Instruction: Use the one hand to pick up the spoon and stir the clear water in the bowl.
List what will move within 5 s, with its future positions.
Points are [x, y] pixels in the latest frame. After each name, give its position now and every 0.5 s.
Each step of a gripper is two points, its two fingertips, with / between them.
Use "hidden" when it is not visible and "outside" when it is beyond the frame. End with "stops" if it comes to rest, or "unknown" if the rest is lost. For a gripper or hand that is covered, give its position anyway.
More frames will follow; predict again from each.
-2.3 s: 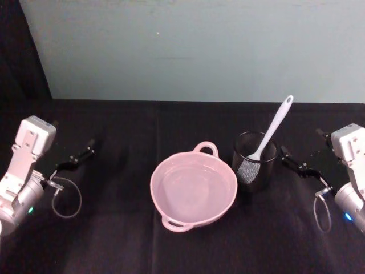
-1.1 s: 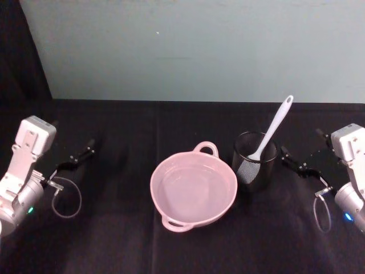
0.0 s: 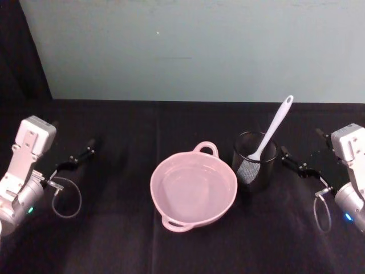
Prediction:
white spatula spoon: [265, 142] [265, 142] [265, 142] [265, 142] [265, 142] [265, 142] [267, 137] [266, 126] [266, 113] [265, 100] [257, 102]
robot's right gripper: [285, 151]/[317, 134] [298, 148]/[331, 134] [290, 134]/[315, 133] [271, 120]/[290, 125] [267, 109]/[282, 114] [270, 109]/[279, 112] [279, 108]/[281, 108] [274, 85]/[278, 84] [266, 69]/[270, 66] stops

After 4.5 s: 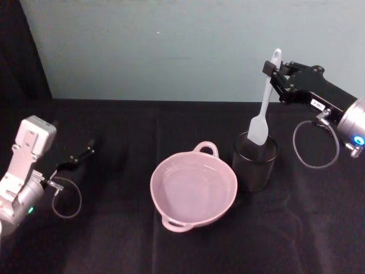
white spatula spoon: [265, 100] [257, 102] [250, 104] [210, 125] [191, 150] [182, 158] [192, 148] [206, 146] [192, 159] [180, 163] [189, 154]
robot's right gripper: [267, 69]/[271, 66] [267, 69]/[271, 67] [258, 70]/[262, 68] [200, 94]/[204, 90] [184, 127]/[187, 123] [178, 134]/[181, 131] [188, 119]/[191, 117] [207, 117]/[210, 115] [187, 138]/[191, 135] [171, 137]/[174, 134] [193, 119]/[197, 117]

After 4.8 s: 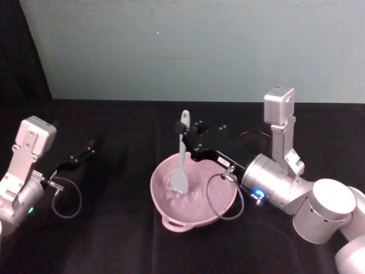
white spatula spoon: [182, 155] [199, 153] [199, 159] [182, 165] [190, 153] [204, 150] [195, 162] [179, 170] [193, 160] [212, 153] [193, 164]
robot's right gripper: [179, 127]/[183, 124] [207, 117]/[211, 115] [194, 136]/[198, 132] [173, 142]/[177, 139] [188, 122]/[192, 120] [210, 118]/[214, 116] [188, 139]/[191, 136] [167, 144]/[170, 141] [192, 126]/[196, 124] [211, 121]/[214, 118] [180, 140]/[184, 137]

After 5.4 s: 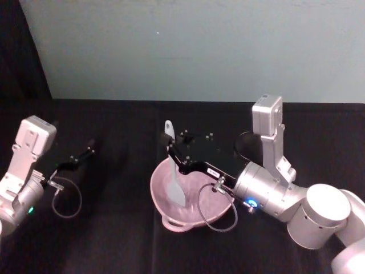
white spatula spoon: [173, 166] [189, 145] [204, 143] [186, 160] [174, 157] [193, 146] [201, 149] [189, 158] [187, 151] [197, 146] [195, 148]
robot's right gripper: [163, 139]/[167, 136] [183, 116]/[186, 113] [202, 113]/[206, 111] [173, 137]/[177, 133] [164, 128]/[167, 125] [191, 113]/[194, 111] [202, 117]/[206, 115] [172, 137]/[176, 134] [168, 128]/[172, 125] [193, 112]/[197, 109] [183, 128]/[187, 125]

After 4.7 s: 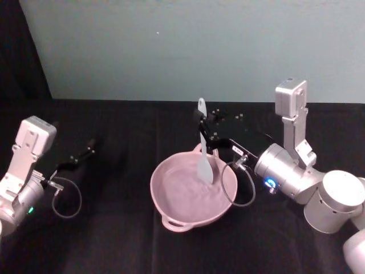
white spatula spoon: [204, 144] [189, 151] [175, 159] [203, 124] [234, 103] [254, 103] [259, 121] [258, 136] [260, 139] [262, 142] [262, 143]
robot's right gripper: [196, 115]/[200, 112] [172, 134]/[175, 131] [166, 128]/[170, 125] [198, 86]/[202, 84] [234, 66]/[238, 64] [254, 66]/[258, 64] [260, 89]/[263, 88] [263, 104]/[266, 103] [263, 107]/[266, 107] [264, 115]/[275, 115] [267, 122]/[288, 121]

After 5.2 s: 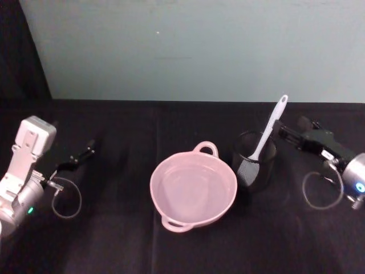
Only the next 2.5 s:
robot's right gripper: [276, 127]/[301, 122] [298, 128]/[331, 116] [291, 143]/[323, 130] [286, 150]/[316, 137] stops

